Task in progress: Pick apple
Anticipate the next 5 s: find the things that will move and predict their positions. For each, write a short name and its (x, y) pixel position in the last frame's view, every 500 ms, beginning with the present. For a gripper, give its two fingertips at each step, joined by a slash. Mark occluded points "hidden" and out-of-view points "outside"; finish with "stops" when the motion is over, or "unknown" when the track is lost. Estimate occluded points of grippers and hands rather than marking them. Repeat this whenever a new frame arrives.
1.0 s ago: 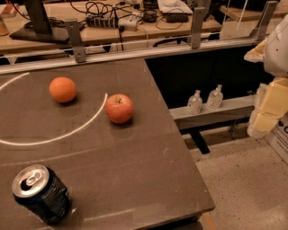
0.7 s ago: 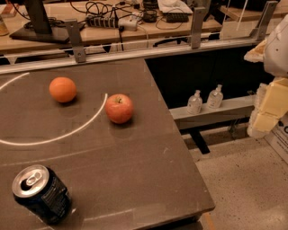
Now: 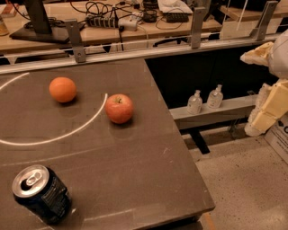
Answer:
red apple: (119, 109) (119, 109) (119, 109) (119, 109) (119, 109) (119, 109) (119, 109) (119, 109) (119, 109) (117, 109) (109, 110)
robot gripper: (242, 58)/(249, 132) (221, 66)/(224, 134) (200, 65)/(200, 131) (187, 66)/(186, 127) (175, 67)/(172, 124) (162, 70)/(158, 122) (147, 75)/(142, 126) (133, 79)/(126, 129) (121, 81)/(114, 131) (111, 89)/(107, 127) (101, 94)/(99, 119)

